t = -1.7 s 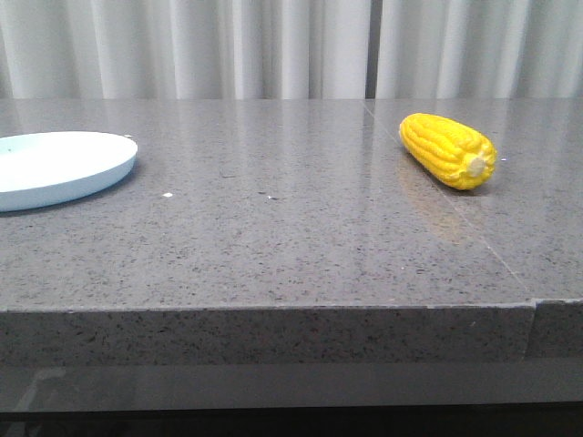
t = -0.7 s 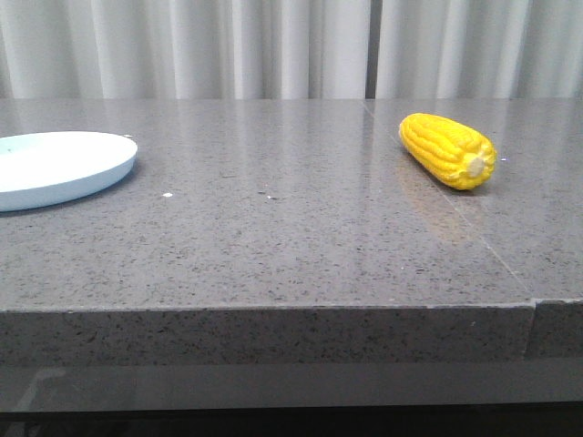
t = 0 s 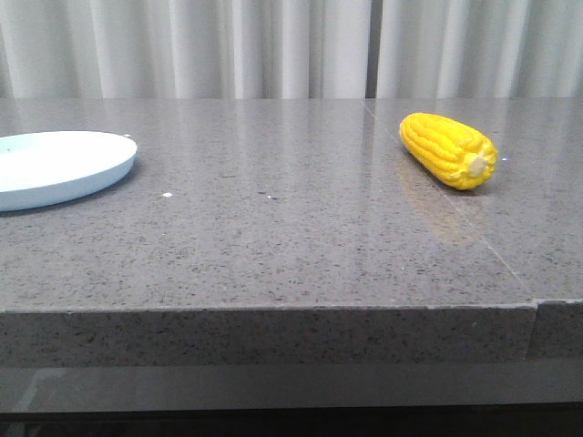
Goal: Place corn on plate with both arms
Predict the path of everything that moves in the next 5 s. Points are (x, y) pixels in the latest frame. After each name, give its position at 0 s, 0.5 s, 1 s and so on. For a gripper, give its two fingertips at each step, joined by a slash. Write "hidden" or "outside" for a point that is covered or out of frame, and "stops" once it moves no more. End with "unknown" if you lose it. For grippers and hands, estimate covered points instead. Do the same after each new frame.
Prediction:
light blue plate: (33, 170) (33, 170) (33, 170) (33, 170) (33, 170) (34, 170) (49, 141) (130, 68) (225, 139) (240, 167) (240, 169)
robot's left gripper: outside outside outside outside outside outside outside (26, 15)/(27, 15) (148, 116)/(149, 115) (82, 60)/(106, 55) outside

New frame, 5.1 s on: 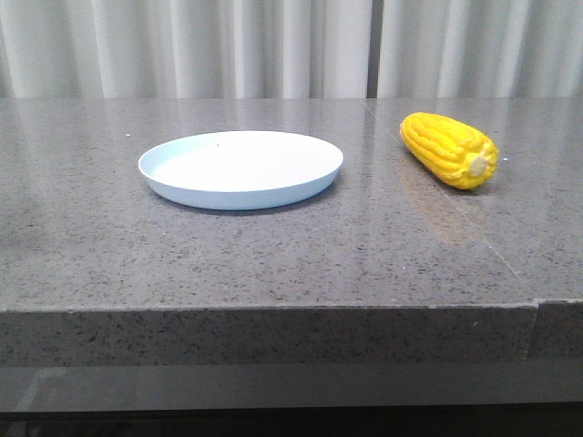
yellow corn cob: (448, 150) (448, 150) (448, 150) (448, 150) (448, 150) (451, 140) (420, 102) (259, 107) (258, 132) (257, 151) (257, 151)
robot's right gripper: outside outside outside outside (438, 100)/(504, 115) (417, 144)/(455, 154) (417, 80)/(459, 89) (235, 100)/(280, 112) (231, 151)/(280, 160) (258, 44)/(324, 59) outside

